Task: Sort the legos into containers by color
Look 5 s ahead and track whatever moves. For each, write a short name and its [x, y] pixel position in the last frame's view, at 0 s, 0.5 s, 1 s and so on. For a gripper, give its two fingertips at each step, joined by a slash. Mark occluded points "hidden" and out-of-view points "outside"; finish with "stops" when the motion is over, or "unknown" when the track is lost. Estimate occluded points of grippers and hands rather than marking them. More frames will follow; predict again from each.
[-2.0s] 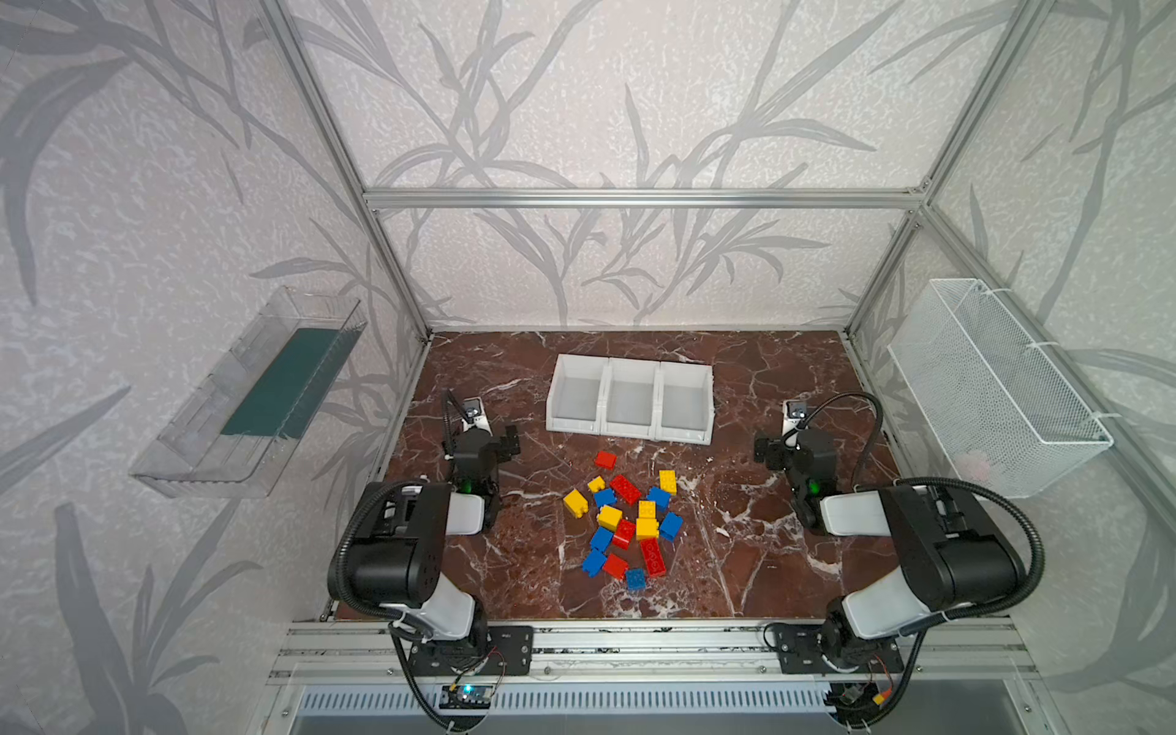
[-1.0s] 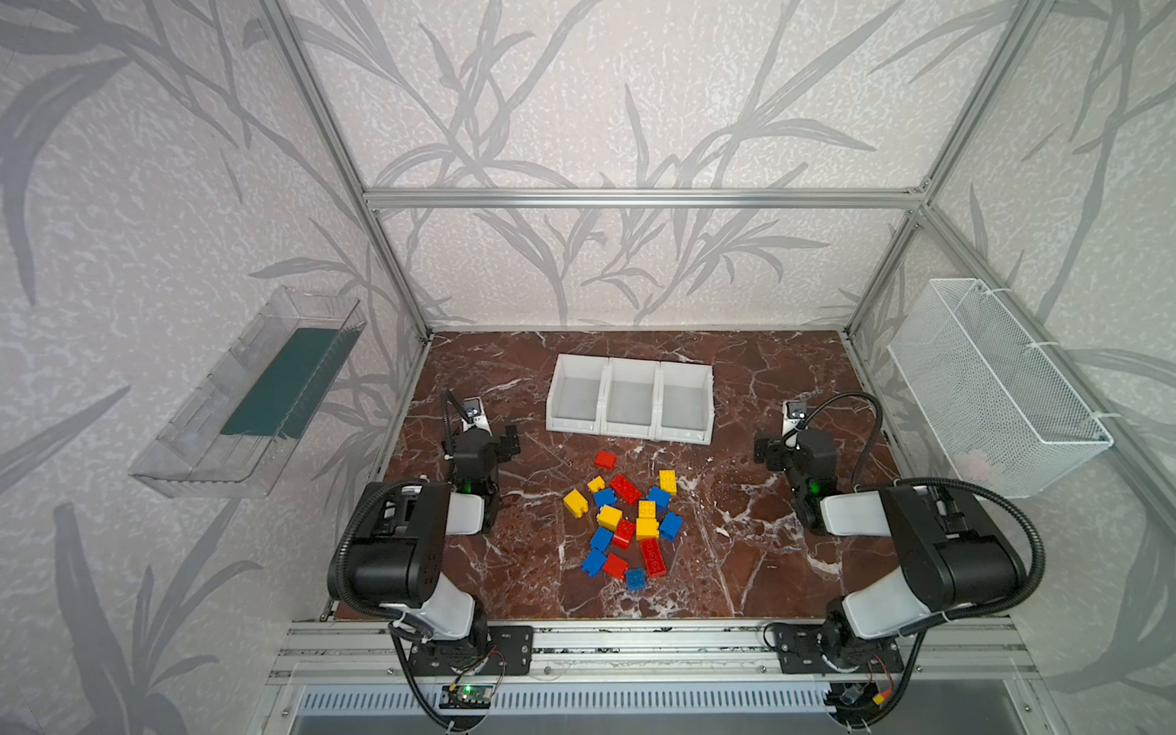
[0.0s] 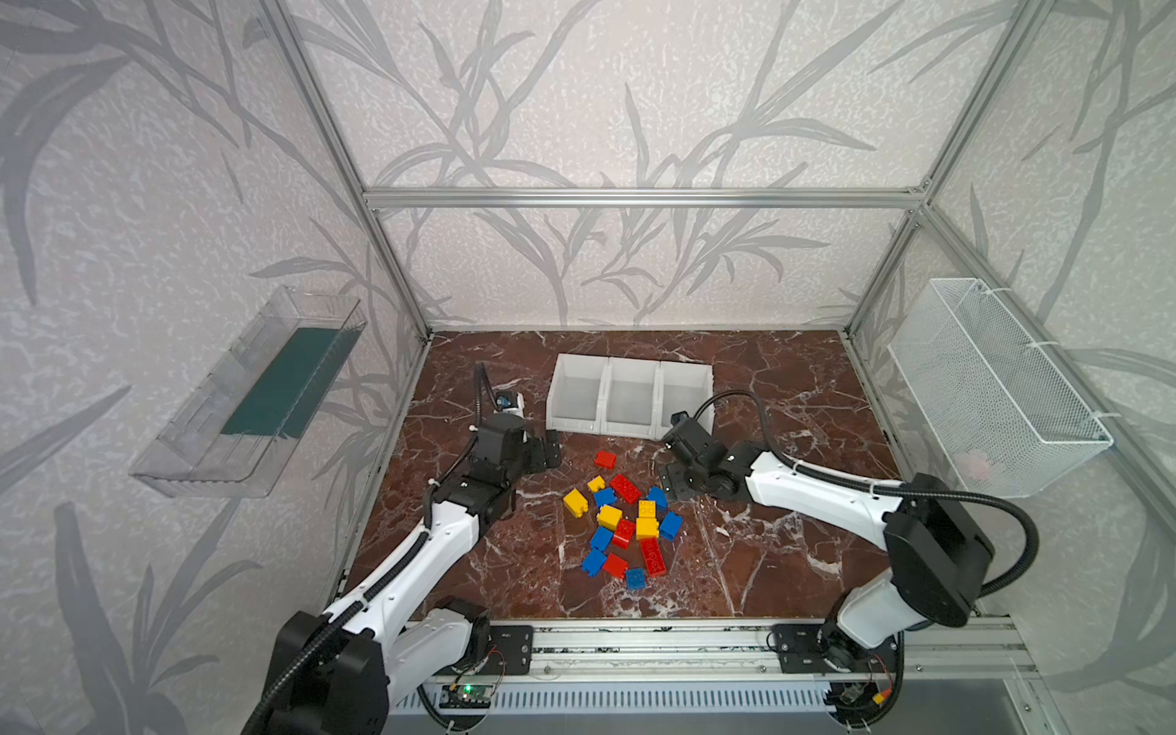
yellow lego brick: hidden [667, 481] hidden hidden hidden [673, 419] stops
left gripper: [489, 443]/[555, 437] [493, 451]/[557, 447] [494, 454]/[559, 450] [494, 456]/[559, 452] [495, 460]/[559, 456] [504, 466]/[565, 466] [524, 467]/[579, 478] [566, 445]/[612, 458] [582, 449]/[615, 458] [593, 451]/[617, 459] [593, 443]/[618, 451]
right gripper: [667, 483]/[711, 458] [655, 481]/[687, 466] [658, 486]/[678, 475] [662, 471]/[683, 462] [675, 399]/[696, 395] [680, 401]/[719, 392] [713, 447]/[768, 430] [731, 470]/[790, 454] [737, 471]/[797, 457] stops

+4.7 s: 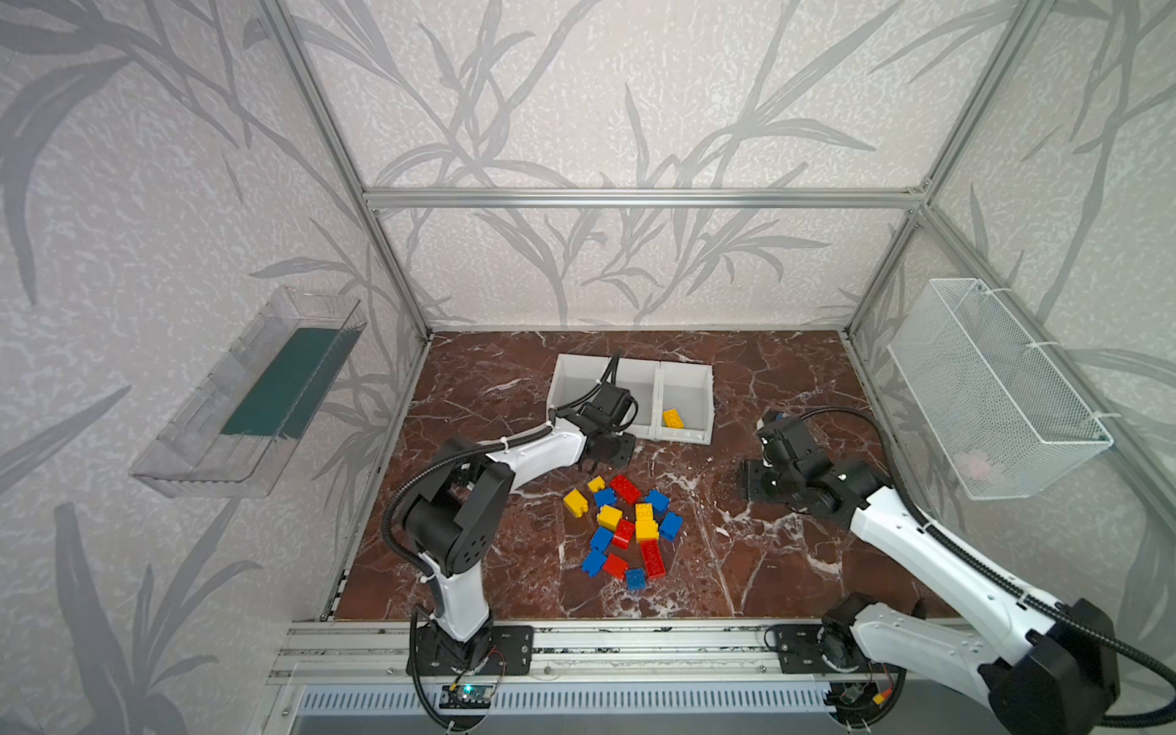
blue lego brick: [656, 500] [656, 500] [656, 500] [656, 500] [656, 500] hidden hidden hidden hidden [586, 410] [586, 410]
left gripper: [597, 452]/[617, 459] [591, 439]/[619, 447] [585, 425]/[620, 434] [567, 428]/[609, 438] [531, 456]/[579, 467] [529, 457]/[579, 467] [522, 459]/[576, 468] [509, 464]/[565, 470] [494, 471]/[554, 475] [497, 474]/[557, 479] [510, 481]/[566, 490]
right gripper: [744, 472]/[805, 459] [739, 481]/[798, 465] [733, 489]/[791, 471] [710, 498]/[761, 476] [661, 507]/[698, 481] [652, 505]/[678, 489] [643, 488]/[663, 477] [614, 444]/[634, 433] [571, 400]/[593, 388] [575, 398]/[607, 383] [621, 416]/[663, 397]

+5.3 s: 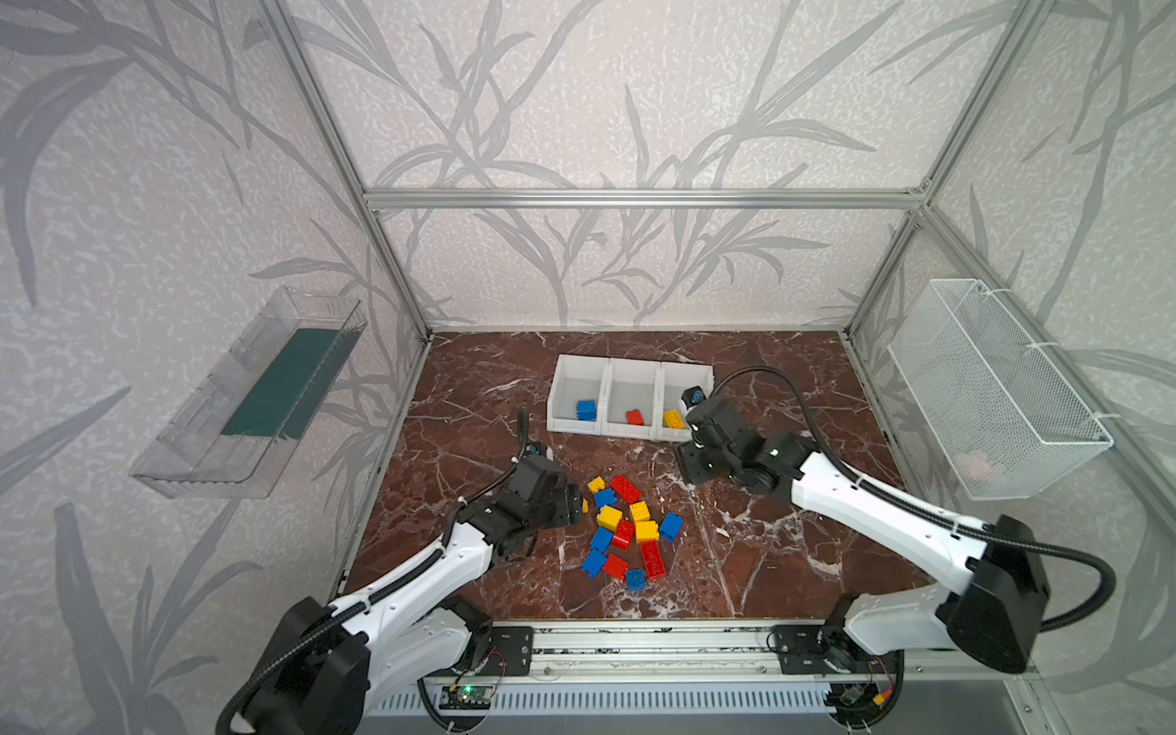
yellow sloped lego brick: [575, 502] hidden hidden hidden hidden hidden hidden [684, 404] stops
left gripper: [524, 487]/[575, 500] [549, 492]/[588, 505] [556, 494]/[586, 506] [562, 496]/[585, 507] [587, 467]/[606, 477] [624, 419]/[643, 427] [661, 394]/[681, 400] [656, 401]/[684, 409] [602, 422]/[642, 431] [541, 447]/[588, 456] [527, 453]/[579, 463]
right gripper: [682, 467]/[728, 443] [718, 483]/[772, 461] [720, 486]/[773, 463] [722, 488]/[775, 464] [730, 488]/[785, 466] [744, 487]/[801, 468] [749, 495]/[807, 477] [745, 500]/[801, 480] [705, 509]/[752, 487] [641, 519]/[672, 497] [630, 518]/[652, 504]

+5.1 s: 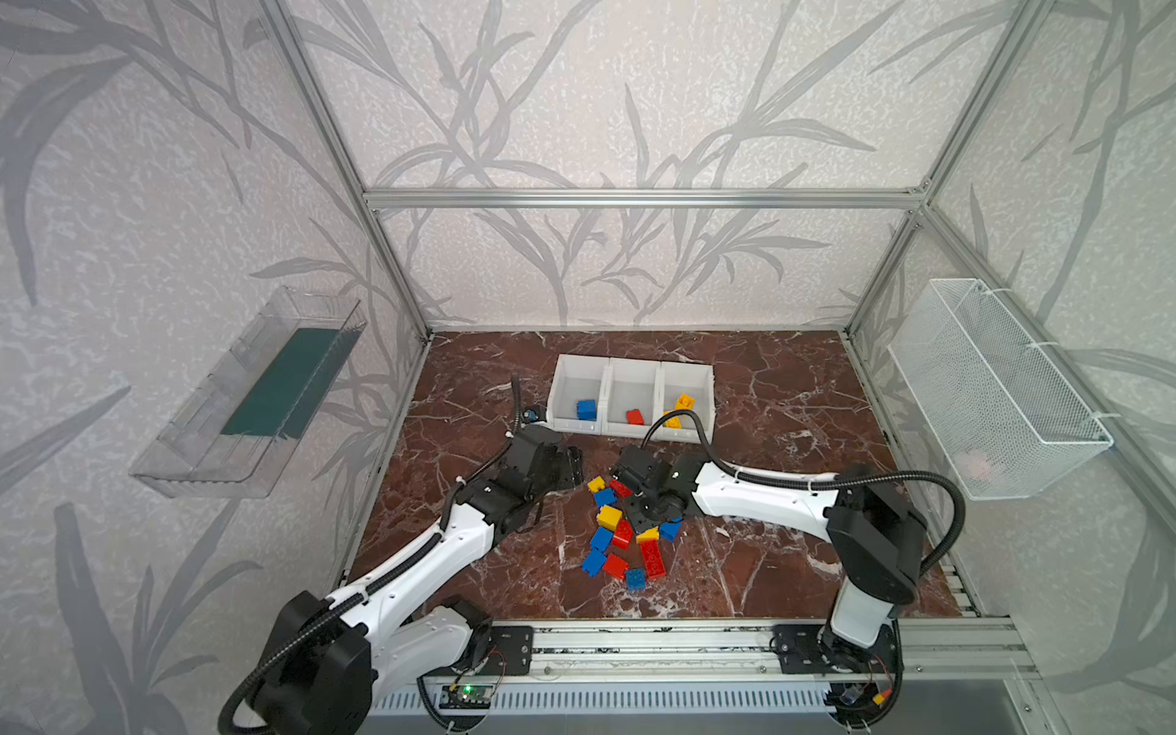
left gripper: [526, 454]/[579, 463] [524, 458]/[577, 465] [520, 459]/[575, 467] [516, 462]/[571, 469] [511, 465]/[568, 472] [514, 468]/[570, 476] [551, 488]/[596, 503] [587, 507]/[619, 522] [598, 511]/[619, 522] [603, 496]/[623, 505] [620, 460]/[641, 469]
right gripper: [630, 518]/[650, 505] [628, 514]/[649, 503] [640, 483]/[664, 473] [657, 446]/[687, 437] [675, 409]/[710, 401] [683, 398]/[727, 388] [708, 440]/[759, 425] [730, 467]/[787, 451] [732, 472]/[791, 456] stops

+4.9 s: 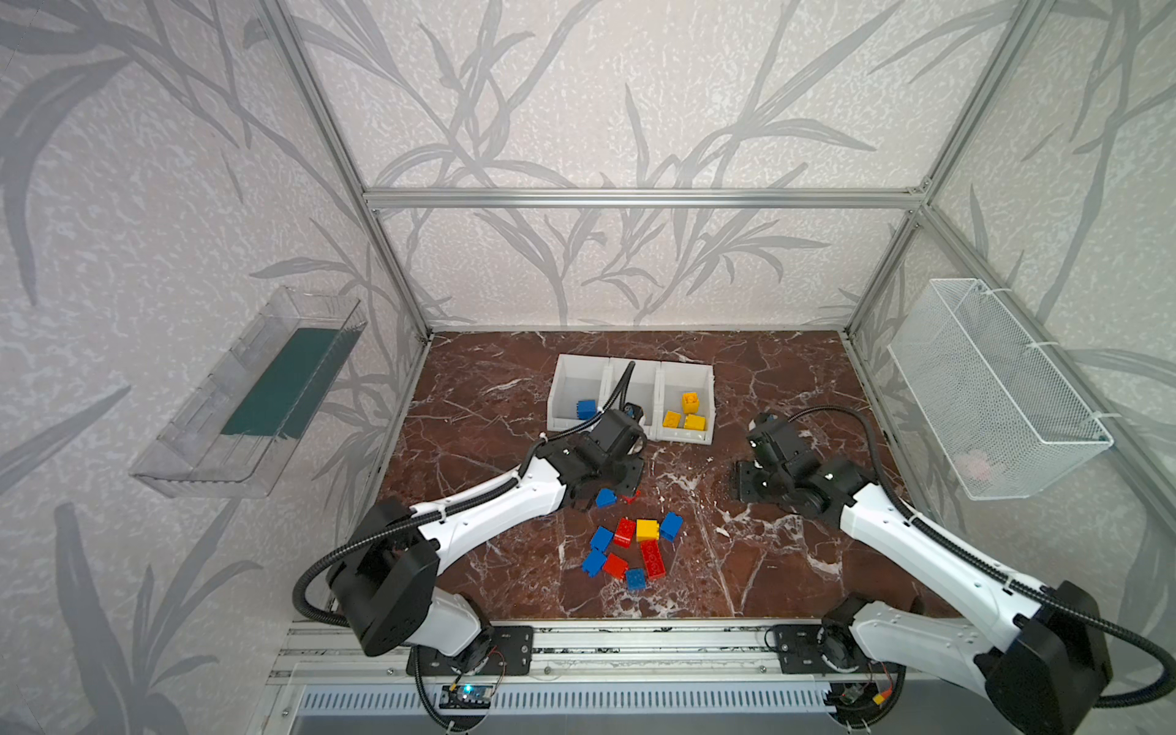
long red lego brick: [625, 487] [625, 487] [625, 487] [625, 487] [625, 487] [625, 487] [625, 487] hidden [621, 430] hidden hidden
left gripper: [612, 469]/[632, 478] [661, 415]/[683, 425] [665, 401]/[693, 413] [650, 395]/[685, 409] [592, 406]/[631, 417] [540, 434]/[587, 444] [509, 459]/[566, 464] [500, 465]/[560, 469] stops
right gripper: [735, 476]/[794, 459] [743, 486]/[802, 469] [751, 496]/[811, 480] [752, 504]/[810, 486] [723, 517]/[772, 491] [658, 520]/[695, 491] [621, 499]/[652, 478] [620, 495]/[638, 481] [618, 452]/[634, 439] [616, 419]/[635, 408] [614, 410]/[646, 394]

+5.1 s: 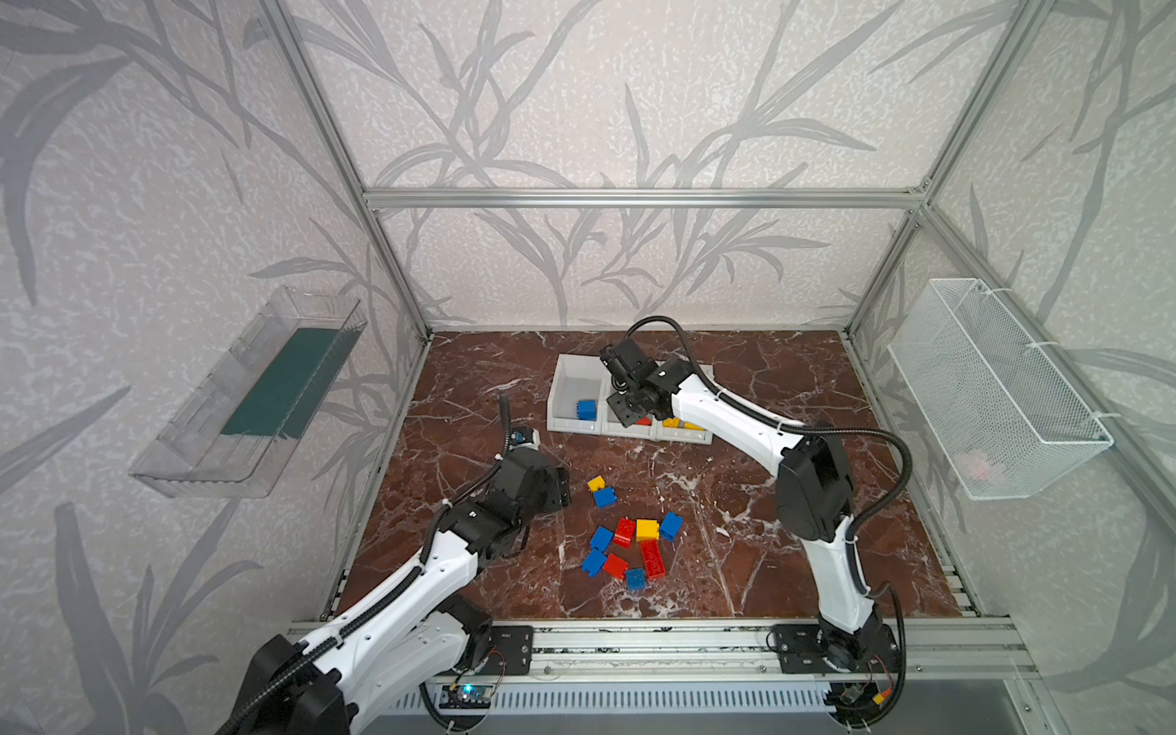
blue lego brick: [605, 498] [605, 498] hidden hidden hidden hidden hidden [575, 397] stops
left gripper: [505, 472]/[564, 476] [536, 481]/[586, 493] [581, 490]/[618, 504] [593, 494]/[620, 505] [598, 492]/[618, 503] [597, 469]/[617, 479] [586, 427]/[608, 433] [568, 403]/[594, 405] [541, 395]/[583, 393] [506, 414]/[564, 412] [485, 439]/[549, 437]
right gripper: [614, 410]/[649, 391] [676, 462]/[721, 437] [704, 487]/[754, 462] [706, 490]/[756, 464] [708, 494]/[757, 469] [705, 494]/[755, 468] [710, 493]/[760, 467] [717, 494]/[768, 468] [717, 497]/[767, 470] [675, 498]/[717, 471] [621, 496]/[652, 469]

